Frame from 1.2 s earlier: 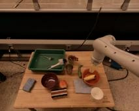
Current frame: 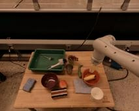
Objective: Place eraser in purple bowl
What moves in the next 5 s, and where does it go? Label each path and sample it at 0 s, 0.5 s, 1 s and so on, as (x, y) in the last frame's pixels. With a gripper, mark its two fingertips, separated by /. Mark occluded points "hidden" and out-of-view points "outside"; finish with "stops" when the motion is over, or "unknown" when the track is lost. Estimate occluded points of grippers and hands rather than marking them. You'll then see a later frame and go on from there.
robot's right gripper: (90, 73)/(92, 63) (90, 73)/(92, 63) (90, 73)/(92, 63) (87, 77)/(88, 66) (77, 88)/(76, 76) (73, 96)/(71, 83) (70, 100)/(68, 87) (67, 102)/(64, 89) (64, 101)/(61, 88) (63, 99)/(60, 87) (62, 99)/(60, 87)

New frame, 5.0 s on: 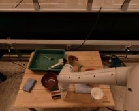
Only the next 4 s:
striped eraser: (59, 93) (60, 93) (60, 91) (58, 87) (54, 83) (50, 79) (50, 78) (50, 78) (51, 78)
robot's right gripper: (62, 99)/(60, 87) (61, 96)/(60, 91) (63, 93)/(63, 92) (64, 89)/(64, 88) (62, 82)/(62, 81) (54, 79)/(54, 78) (53, 79)/(52, 76) (54, 83)/(52, 71) (54, 84)/(52, 69)

